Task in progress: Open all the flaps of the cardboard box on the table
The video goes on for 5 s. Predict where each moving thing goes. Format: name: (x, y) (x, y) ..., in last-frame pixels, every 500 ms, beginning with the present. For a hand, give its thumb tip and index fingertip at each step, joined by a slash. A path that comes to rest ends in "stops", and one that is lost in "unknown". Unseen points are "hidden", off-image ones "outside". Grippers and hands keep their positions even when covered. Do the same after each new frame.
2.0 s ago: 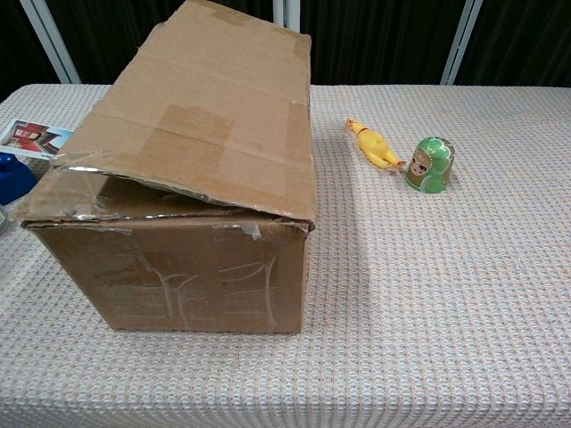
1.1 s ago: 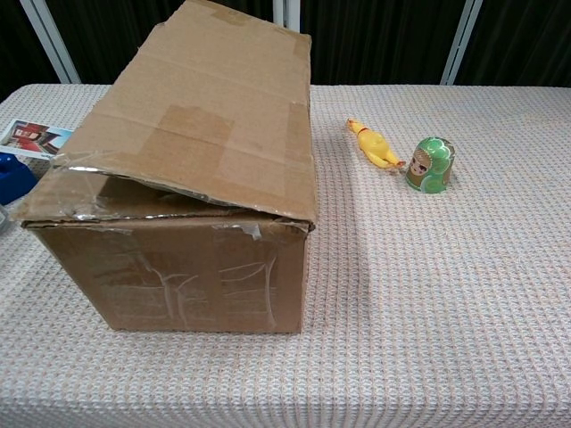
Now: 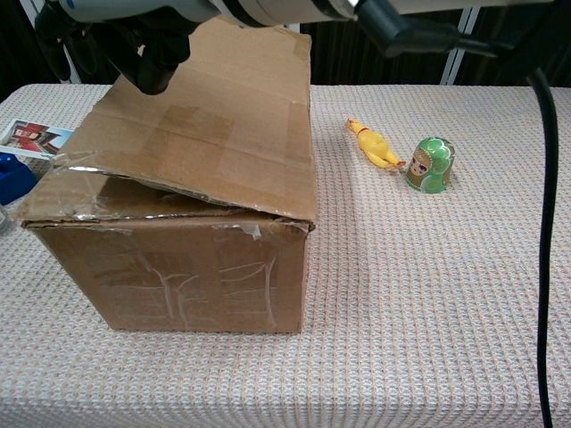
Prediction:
brown cardboard box: (189, 181) (200, 176) (196, 179) (202, 179) (203, 184) stops
left robot hand: outside outside outside outside outside outside (285, 65)/(299, 0) (335, 109)/(351, 73) (310, 114)/(325, 90) (278, 121)/(284, 103) (253, 88)/(256, 71)
right robot hand: (149, 88)/(64, 77) (182, 79)/(124, 82) outside outside outside outside outside outside outside outside outside

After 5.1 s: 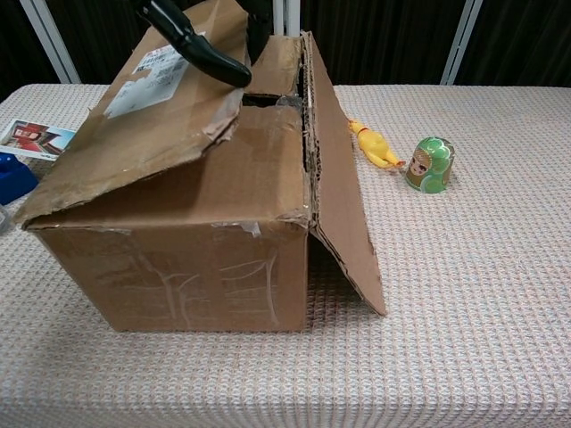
brown cardboard box: (198, 182) (178, 174) (172, 170) (178, 176) (187, 183) (187, 183) (187, 183) (184, 174) (182, 169) (182, 171) (182, 177)
left robot hand: (248, 79)/(252, 62) outside outside outside outside (89, 47)/(103, 0) (172, 88)/(192, 0) (199, 39)/(213, 0) outside outside outside

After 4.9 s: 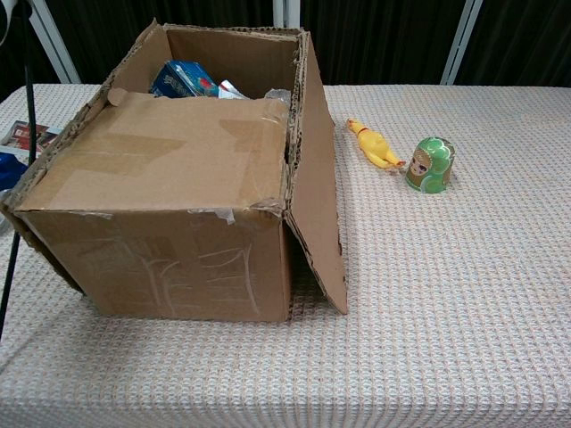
brown cardboard box: (182, 177) (182, 177) (182, 177) (182, 177) (182, 177) (182, 177) (179, 174) (173, 178) (163, 192) (156, 192) (162, 222)
right robot hand: outside outside (515, 13)/(509, 0) (299, 46)/(266, 8) (209, 101)/(159, 63) (203, 111)/(156, 87) (201, 74)/(152, 52) outside outside outside (210, 70)/(170, 0)

